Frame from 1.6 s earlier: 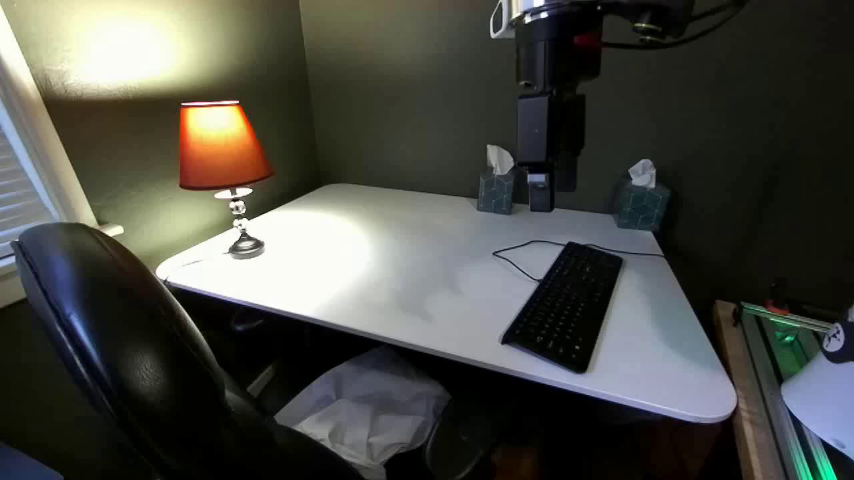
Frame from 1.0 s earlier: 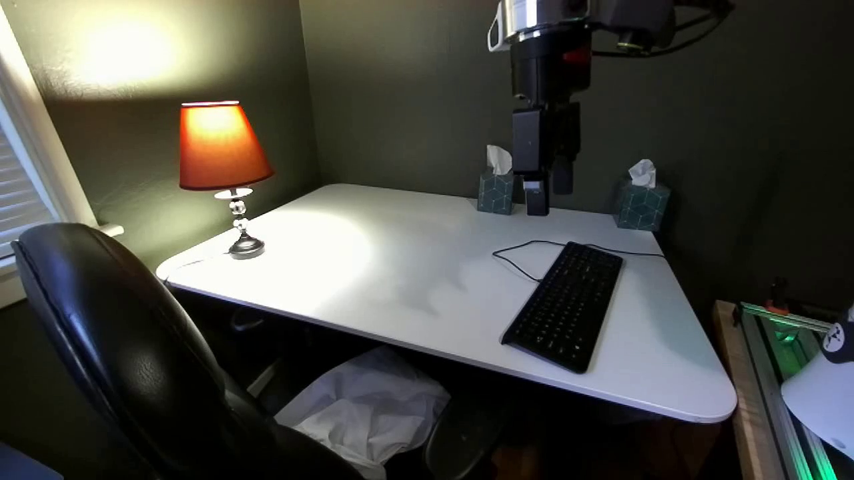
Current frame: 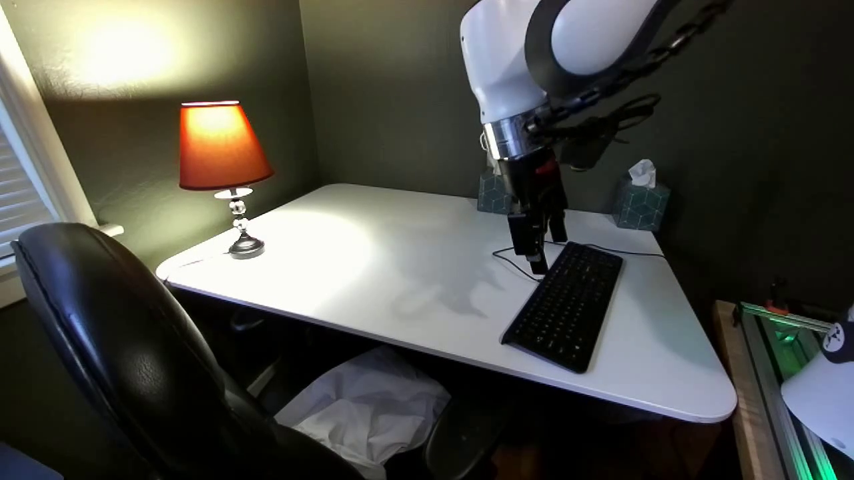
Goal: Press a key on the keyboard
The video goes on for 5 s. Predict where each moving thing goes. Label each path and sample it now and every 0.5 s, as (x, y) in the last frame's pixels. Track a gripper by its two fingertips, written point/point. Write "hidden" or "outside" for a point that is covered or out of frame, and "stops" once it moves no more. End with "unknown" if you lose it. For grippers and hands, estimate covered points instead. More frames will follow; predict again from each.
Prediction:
gripper: (559, 240)/(542, 270) (556, 256)/(542, 288) (554, 258)/(547, 291) (548, 280)/(547, 306) (557, 310)/(557, 318) (559, 319)/(559, 319) (558, 319)/(558, 319) (556, 321)/(556, 322) (551, 323)/(551, 323) (549, 324)/(549, 324) (543, 325)/(543, 325)

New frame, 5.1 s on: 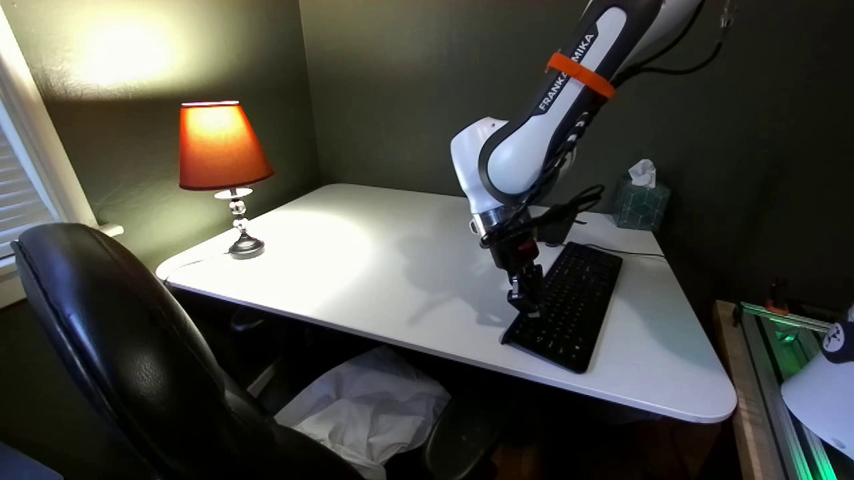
gripper: (542, 325)/(542, 325) (537, 328)/(537, 328) (535, 329)/(534, 329) (533, 330)/(533, 330) (533, 330)/(533, 330) (533, 330)/(533, 330) (533, 330)/(533, 330) (533, 326)/(532, 326) (536, 311)/(533, 318) (547, 284)/(533, 304) (566, 261)/(544, 281)

